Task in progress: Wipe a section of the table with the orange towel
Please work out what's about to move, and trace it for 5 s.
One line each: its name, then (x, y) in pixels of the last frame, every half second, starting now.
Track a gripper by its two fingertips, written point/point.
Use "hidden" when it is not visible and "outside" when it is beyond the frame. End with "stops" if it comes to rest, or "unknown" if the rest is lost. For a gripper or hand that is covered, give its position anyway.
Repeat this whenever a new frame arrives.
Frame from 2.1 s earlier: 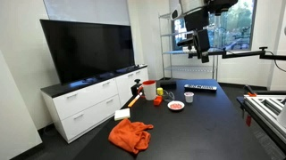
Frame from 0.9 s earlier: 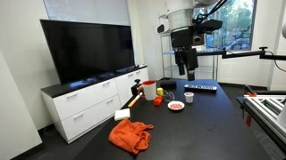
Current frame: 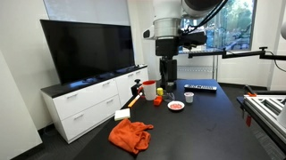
gripper: (164, 85)/(170, 92) (153, 103)/(156, 114) (153, 110)/(156, 121) (137, 120)/(137, 133) (127, 126)/(124, 139) (125, 126)/(124, 140) (129, 126)/(131, 140) (132, 124)/(134, 136) (132, 132)/(133, 136) (134, 135)/(134, 135) (138, 137)/(138, 137)

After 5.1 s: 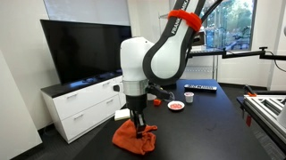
orange towel: (135, 137) (147, 136) (153, 135) (154, 132) (150, 126) (148, 121) (148, 124) (148, 127) (149, 130) (151, 133) (153, 136)
gripper: (139, 137)/(139, 137) (153, 134)/(153, 135) (159, 135)/(159, 135) (159, 133)/(159, 133) (154, 127)/(155, 127) (152, 122)/(152, 122) (152, 133)/(152, 133) (153, 137)/(153, 137) (154, 124)/(155, 124) (156, 131)/(156, 131) (158, 138)/(159, 139)

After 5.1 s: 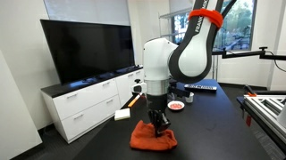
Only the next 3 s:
orange towel: (153, 136) (154, 125) stops
gripper: (158, 137)/(159, 138) (159, 126)/(159, 126) (158, 125)/(159, 126) (137, 88)/(140, 93) (148, 71)/(151, 77) (156, 70)/(157, 75) (159, 71)/(159, 76)

